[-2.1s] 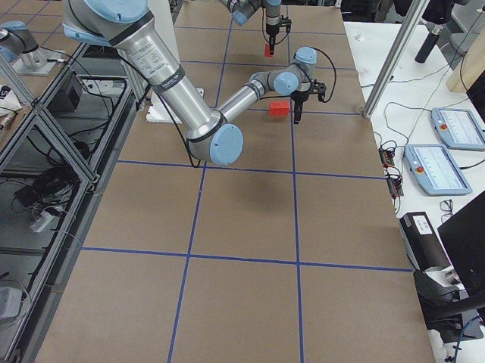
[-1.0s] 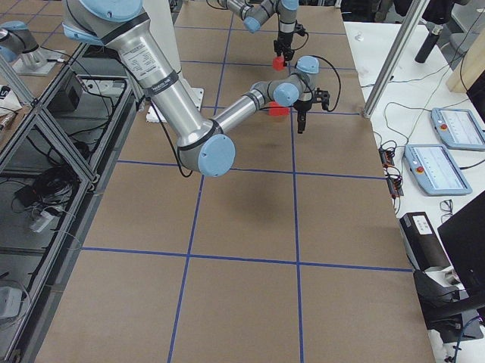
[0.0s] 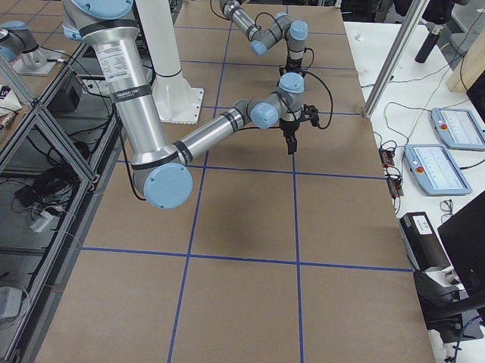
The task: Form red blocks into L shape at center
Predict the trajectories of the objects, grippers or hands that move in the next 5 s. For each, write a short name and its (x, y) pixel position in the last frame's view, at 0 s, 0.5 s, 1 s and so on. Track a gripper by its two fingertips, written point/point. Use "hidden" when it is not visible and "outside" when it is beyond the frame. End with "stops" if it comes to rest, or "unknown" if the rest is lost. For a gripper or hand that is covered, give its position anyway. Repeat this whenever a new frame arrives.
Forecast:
robot's left gripper: (285, 83)/(294, 85) (284, 88)/(294, 89) (281, 92)/(290, 92) (280, 93)/(290, 92) (280, 95)/(289, 95) (279, 96)/(288, 96) (277, 97)/(286, 97) stops

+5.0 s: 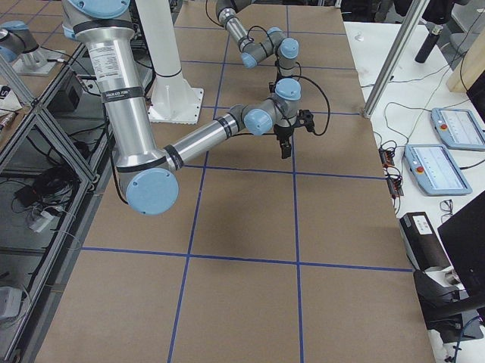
robot's left gripper: (275, 99)/(284, 99) (275, 99)/(285, 99) (275, 99)/(285, 99) (275, 98)/(285, 99) (274, 98)/(286, 99) (274, 95)/(290, 96) (285, 78)/(301, 79) (286, 53)/(299, 59) (286, 19)/(289, 29) outside/(285, 1) outside
robot's right gripper: (279, 140)/(284, 157) (279, 140)/(284, 158) (279, 141)/(284, 158) (279, 140)/(284, 158) (279, 141)/(284, 158) (279, 139)/(284, 157) (285, 134)/(290, 152) (297, 142)/(301, 161) (302, 161)/(305, 181) (299, 181)/(302, 203) (287, 200)/(289, 225)

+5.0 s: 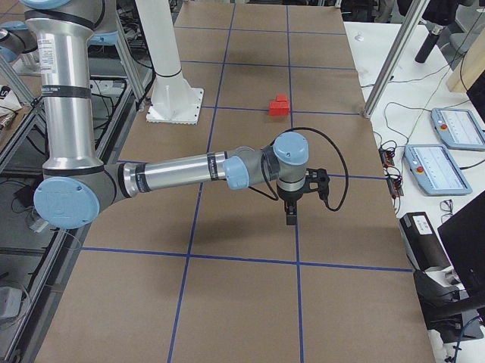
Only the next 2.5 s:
robot's right gripper: (288, 199)/(289, 224) (274, 215)/(273, 241) (271, 212)/(269, 238) (271, 208)/(268, 234) (270, 210)/(267, 236) (268, 215)/(264, 241)

